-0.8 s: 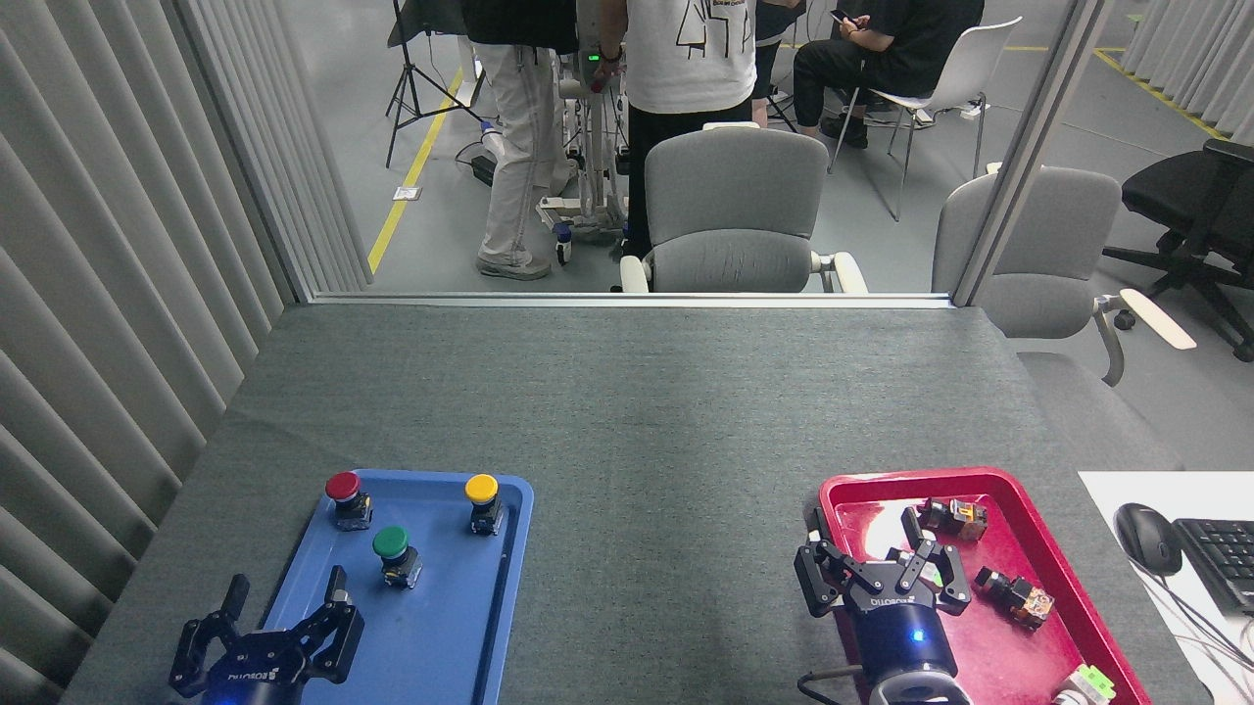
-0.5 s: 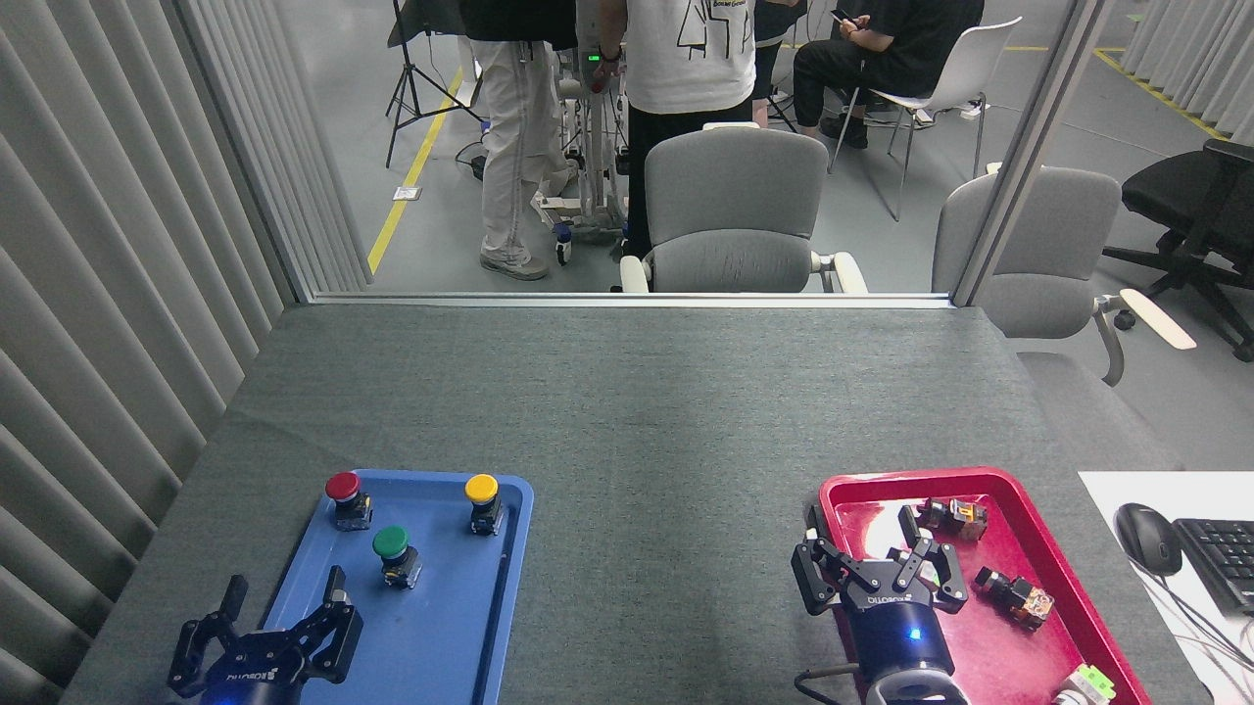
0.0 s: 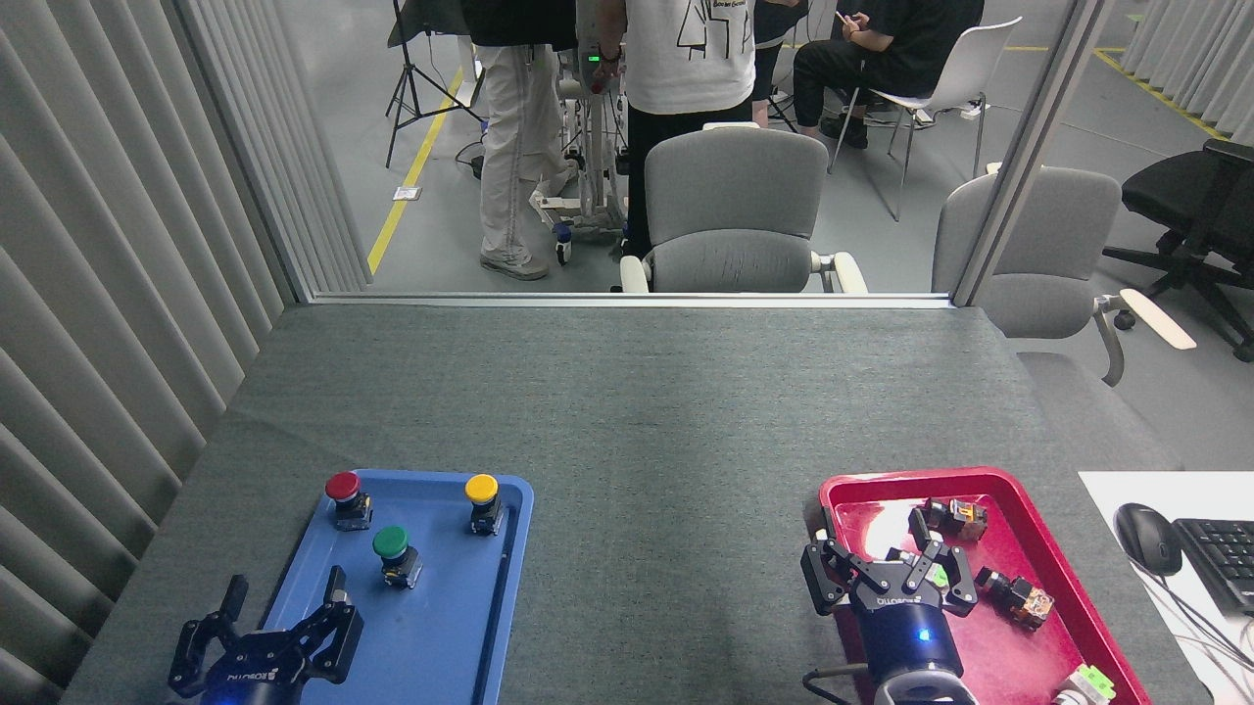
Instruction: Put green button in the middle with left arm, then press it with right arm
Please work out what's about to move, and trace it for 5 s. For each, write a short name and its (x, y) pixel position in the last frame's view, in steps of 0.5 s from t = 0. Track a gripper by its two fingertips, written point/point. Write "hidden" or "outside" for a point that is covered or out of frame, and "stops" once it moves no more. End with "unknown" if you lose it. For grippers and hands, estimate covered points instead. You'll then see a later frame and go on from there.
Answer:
green push button: (396, 556) (396, 556) (396, 556) (396, 556) (396, 556) (396, 555) (416, 541) (602, 583) (691, 614) (710, 622) (711, 623)
robot's left gripper: (242, 573)/(332, 564) (262, 572)/(351, 567) (304, 568)/(389, 568) (350, 565)/(428, 570) (343, 561)/(417, 565) (382, 547)/(403, 549) (424, 528)/(424, 528) (633, 578)/(633, 578) (716, 606)/(719, 609) (672, 603)/(736, 652) (502, 574)/(577, 602)
robot's right gripper: (910, 510)/(827, 510) (910, 511)/(827, 510) (909, 506)/(826, 505) (907, 510)/(825, 509) (907, 510)/(824, 509) (906, 512)/(823, 511) (907, 512)/(824, 511) (910, 514)/(827, 513) (915, 515)/(832, 514) (909, 514)/(827, 514) (875, 512)/(799, 517)

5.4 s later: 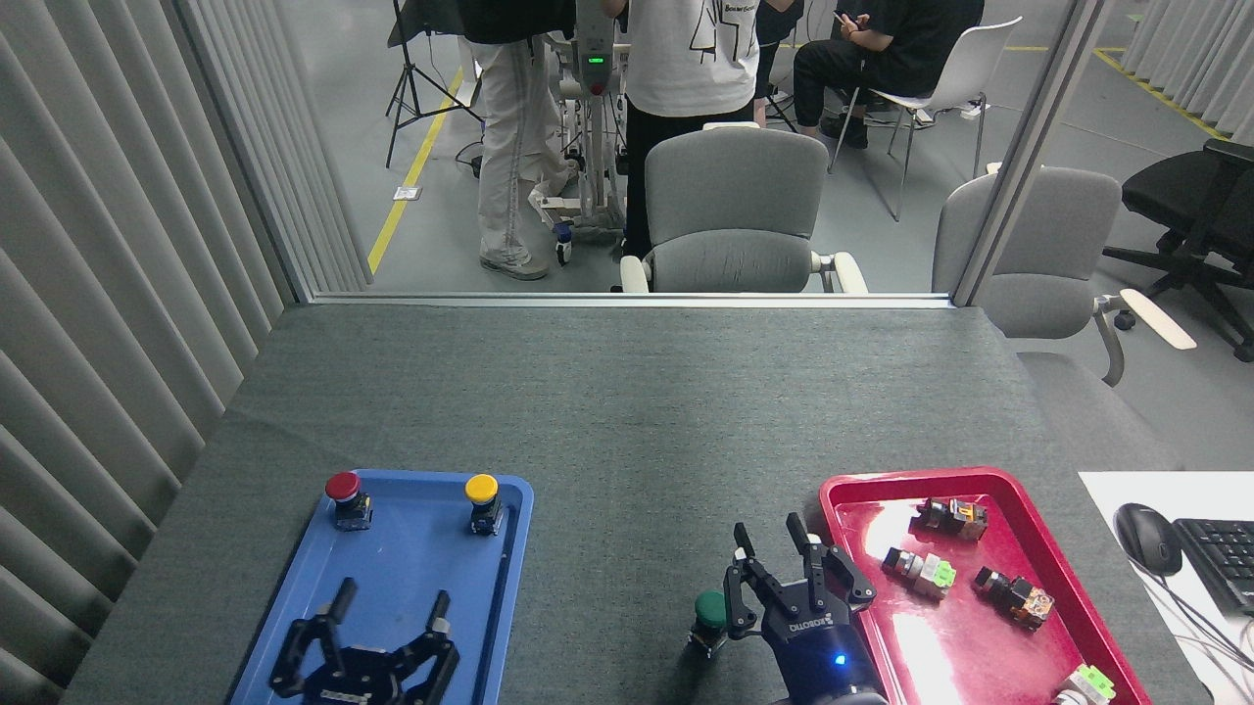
robot's left gripper: (344, 577)/(430, 587) (289, 588)/(375, 596) (274, 567)/(357, 570) (271, 562)/(352, 563) (273, 564)/(353, 566) (268, 566)/(349, 568) (267, 566)/(348, 569) (274, 566)/(354, 569) (279, 565)/(359, 568) (304, 562)/(382, 571) (303, 562)/(381, 570)
robot's right gripper: (784, 518)/(736, 528) (730, 544)/(710, 550) (702, 561)/(702, 561) (703, 577)/(703, 577) (707, 595)/(706, 596) (715, 571)/(704, 575) (793, 540)/(712, 555) (900, 547)/(816, 550) (910, 554)/(825, 554) (944, 559)/(855, 555) (942, 561)/(853, 558)

